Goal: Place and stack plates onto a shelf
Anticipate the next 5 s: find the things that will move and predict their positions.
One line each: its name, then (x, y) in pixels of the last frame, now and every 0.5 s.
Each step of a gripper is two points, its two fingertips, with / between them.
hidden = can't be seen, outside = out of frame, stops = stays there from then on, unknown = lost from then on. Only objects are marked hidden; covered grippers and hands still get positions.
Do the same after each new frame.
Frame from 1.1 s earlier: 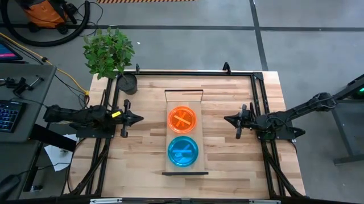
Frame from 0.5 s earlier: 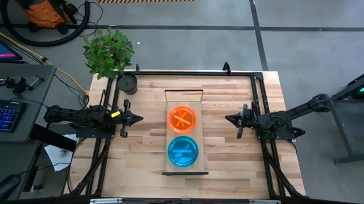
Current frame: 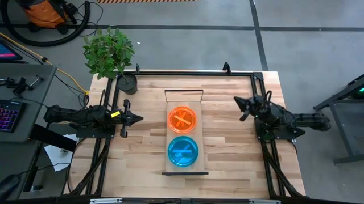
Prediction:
robot's right gripper: (234, 99)/(234, 99) (236, 95)/(236, 95) (236, 95)/(236, 95) (229, 115)/(229, 115) stops

